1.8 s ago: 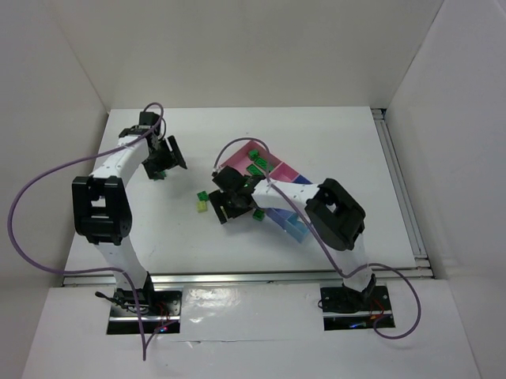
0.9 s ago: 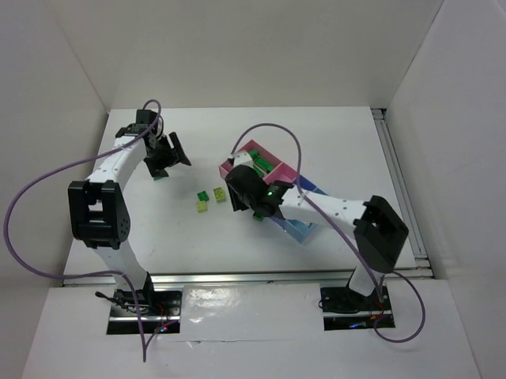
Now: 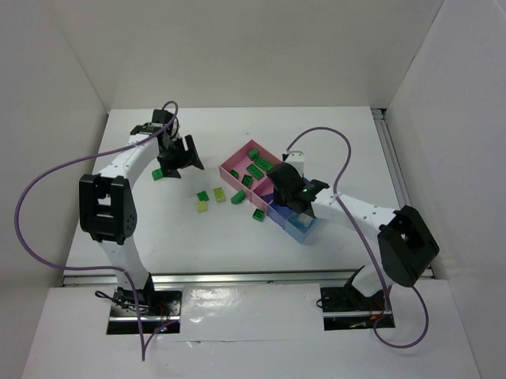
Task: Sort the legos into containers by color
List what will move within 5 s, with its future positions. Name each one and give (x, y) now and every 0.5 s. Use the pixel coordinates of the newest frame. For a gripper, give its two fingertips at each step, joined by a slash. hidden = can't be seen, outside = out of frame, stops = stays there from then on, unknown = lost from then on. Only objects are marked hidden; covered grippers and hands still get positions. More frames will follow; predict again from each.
green square brick: (202, 195) (202, 195) (202, 195) (202, 195) (202, 195) (202, 195) (202, 195) (202, 195) (202, 195) (202, 186) (235, 158)
lime rectangular brick: (219, 194) hidden hidden hidden hidden hidden hidden hidden hidden hidden (293, 199)
robot's left gripper: (181, 176)/(200, 169) (181, 176)/(200, 169) (171, 178)/(190, 170) (162, 183)/(181, 173) (161, 183)/(180, 173) (171, 186)/(191, 179) (173, 187)/(193, 180) (176, 189)/(197, 183) (192, 198)/(205, 194) (197, 193)/(203, 192) (225, 152)/(231, 150)
robot's right gripper: (279, 196)/(291, 196) (261, 198)/(277, 195) (211, 200)/(226, 192) (211, 200)/(226, 192) (222, 193)/(230, 189) (274, 190)/(284, 190) (278, 195)/(298, 195) (238, 200)/(257, 194) (251, 186)/(272, 182) (254, 186)/(276, 181) (275, 174)/(297, 175)

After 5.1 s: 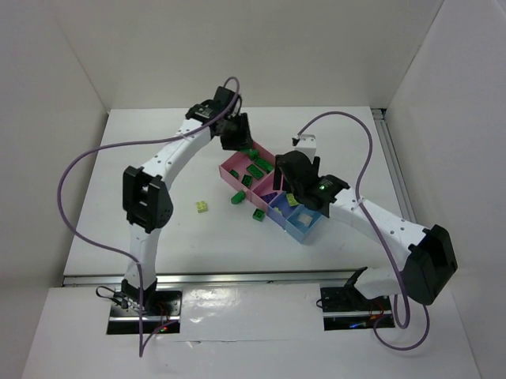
green square brick: (246, 149) (260, 169) (260, 169) (260, 169) (260, 169) (260, 169) (260, 169) (260, 171) (261, 178) stops
green square brick: hidden hidden (159, 174) (159, 174) (161, 177) (164, 177) (220, 158) (253, 164) (249, 160) stops
lime square brick: (202, 206) (202, 206) (202, 206) (202, 206) (202, 206) (202, 206) (202, 206) (202, 206) (201, 206) (201, 206) (214, 193)
robot's left gripper: (239, 149)/(251, 147) (187, 165)/(209, 157) (151, 181)/(172, 170) (150, 164)/(171, 156) (155, 179)/(172, 173) (161, 180)/(166, 178) (217, 157)/(223, 157) (231, 162)/(249, 162) (185, 211)/(209, 207) (195, 208)/(208, 204) (210, 195)/(215, 194)
robot's right gripper: (279, 177)/(301, 178) (281, 179)/(303, 180) (278, 183)/(300, 183) (277, 184)/(300, 184) (277, 185)/(299, 185) (276, 186)/(299, 186) (279, 186)/(301, 185) (286, 183)/(310, 183) (286, 183)/(309, 184) (289, 188)/(312, 189) (297, 188)/(320, 190)

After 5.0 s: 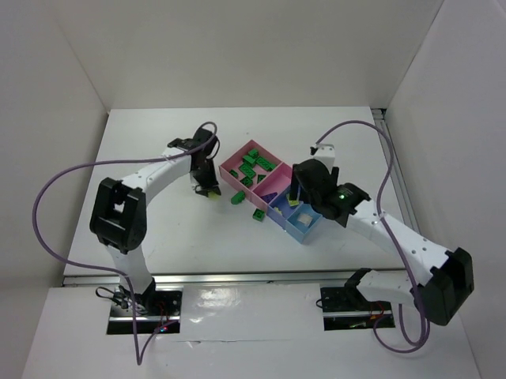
lime square brick: (213, 193) (275, 188) (292, 200) (285, 212) stops
green rounded brick: (238, 197) (238, 197) (238, 197) (238, 197) hidden (232, 200) (235, 185) hidden (255, 161) stops
robot's left gripper: (210, 195)/(215, 194) (284, 181)/(288, 182) (284, 189)/(300, 191) (244, 194)/(263, 198) (217, 209)/(238, 213) (235, 198)/(238, 198) (236, 179)/(239, 180) (235, 171)/(258, 174) (237, 214)/(257, 220) (248, 215)/(261, 218) (249, 212)/(254, 214)
robot's right gripper: (297, 188)/(320, 190) (323, 190)/(346, 200) (333, 196)/(357, 207) (330, 194)/(353, 204) (322, 191)/(345, 200) (322, 191)/(345, 200) (318, 190)/(342, 198) stops

